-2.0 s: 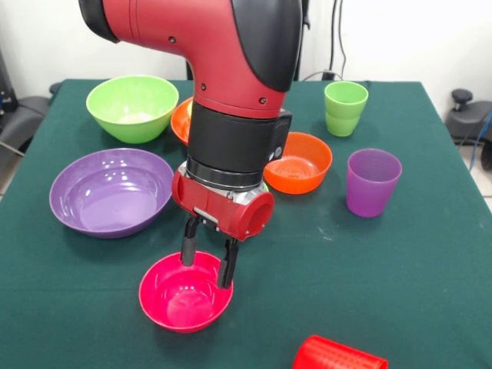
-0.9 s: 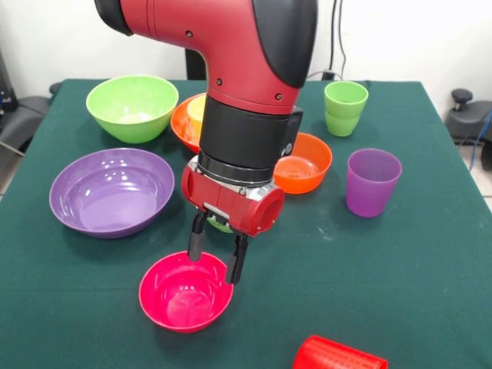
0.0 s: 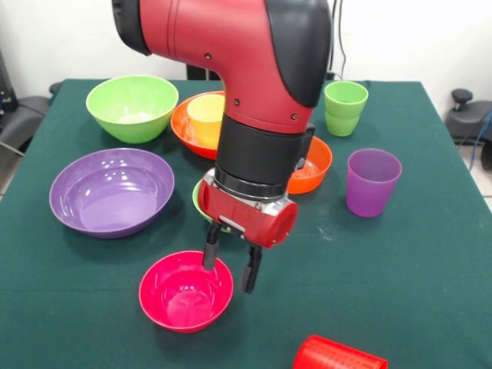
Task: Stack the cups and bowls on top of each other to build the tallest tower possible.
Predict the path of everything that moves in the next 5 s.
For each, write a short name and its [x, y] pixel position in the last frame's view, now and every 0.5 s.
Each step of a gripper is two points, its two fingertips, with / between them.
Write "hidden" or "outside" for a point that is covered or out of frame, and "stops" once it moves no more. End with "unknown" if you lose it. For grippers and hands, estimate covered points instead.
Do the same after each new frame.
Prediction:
pink bowl: [186, 291] [186, 291] [186, 291] [186, 291] [184, 288] [186, 287] [192, 291] [193, 294] [192, 293] [193, 286] [193, 278]
gripper: [241, 290]/[213, 273] [261, 303]/[232, 286] [260, 306]/[231, 288] [248, 304]/[221, 286] [230, 301]/[203, 282] [219, 309]/[194, 291] [227, 319]/[202, 301] [227, 319]/[202, 301] [225, 320]/[199, 300] [228, 323]/[200, 302] [231, 325]/[203, 304]

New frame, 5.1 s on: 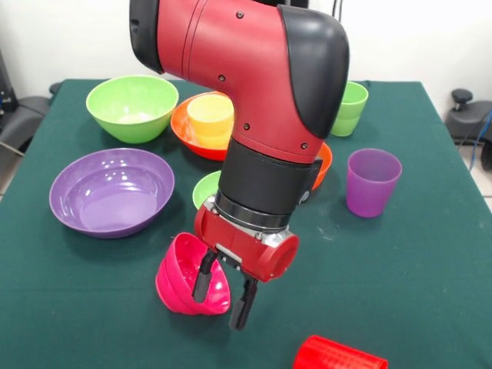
gripper: [231, 325]/[203, 305] [226, 313]/[198, 292] [215, 291]/[187, 270] [189, 276]/[163, 255] [189, 275]/[164, 254] [191, 275]/[165, 254] [200, 261]/[174, 241] [205, 233]/[181, 213] [201, 231]/[177, 211] [190, 230]/[167, 210] [191, 230]/[167, 210]

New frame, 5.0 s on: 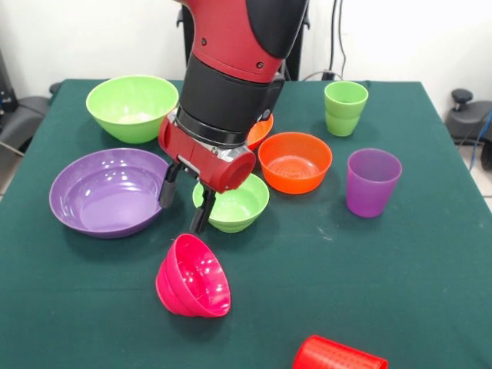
pink bowl: [193, 278] [193, 278] [193, 278] [193, 278] [192, 279] [193, 285] [193, 291] [193, 286] [191, 279] stops
gripper: [191, 230]/[167, 210] [197, 233]/[174, 213] [212, 247]/[189, 228] [219, 258]/[196, 239] [217, 258]/[194, 240] [210, 256]/[188, 237] [180, 216]/[157, 195] [117, 166]/[97, 144] [115, 163]/[95, 141] [119, 166]/[99, 144] [119, 168]/[99, 146]

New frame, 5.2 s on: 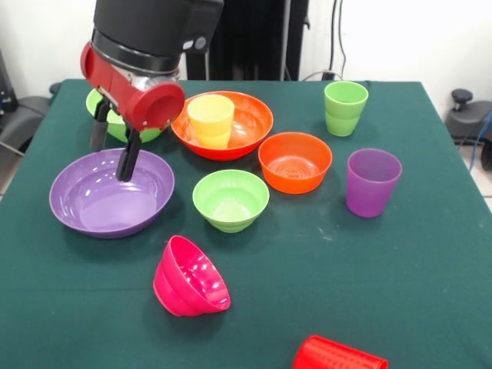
gripper: [117, 176]/[97, 154] [100, 208]/[81, 186] [102, 217]/[84, 195] [98, 216]/[80, 193] [87, 210]/[70, 188] [84, 216]/[67, 193] [110, 237]/[93, 213] [132, 245]/[114, 221] [122, 241]/[105, 217] [120, 243]/[104, 219] [126, 253]/[111, 230]

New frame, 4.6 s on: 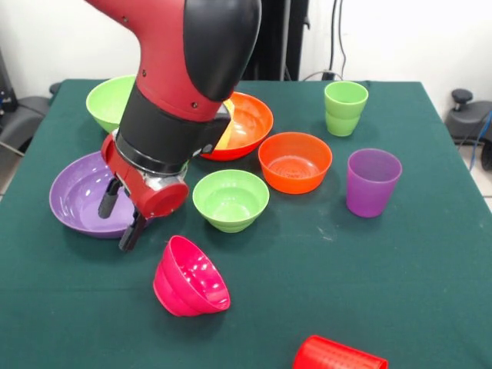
gripper: [120, 245]/[104, 220] [128, 255]/[112, 231] [133, 262]/[118, 239] [133, 262]/[117, 239] [113, 222]/[99, 198] [100, 178]/[89, 155] [98, 168]/[88, 146] [84, 184]/[74, 162] [83, 200]/[72, 178] [88, 201]/[77, 179] [103, 213]/[92, 192]

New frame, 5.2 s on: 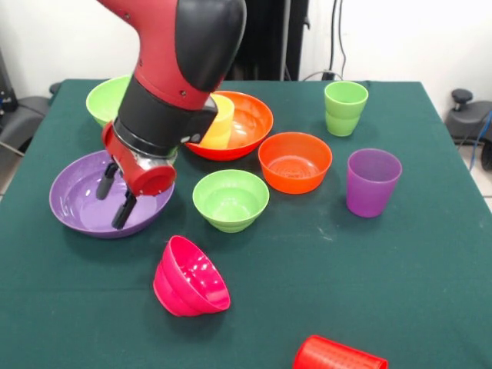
gripper: [114, 225]/[102, 203] [124, 231]/[112, 210] [124, 232]/[113, 210] [125, 238]/[114, 216] [133, 259]/[122, 237] [133, 261]/[121, 239] [132, 261]/[120, 240] [128, 260]/[116, 237] [118, 256]/[106, 233] [114, 255]/[102, 232] [114, 255]/[102, 232]

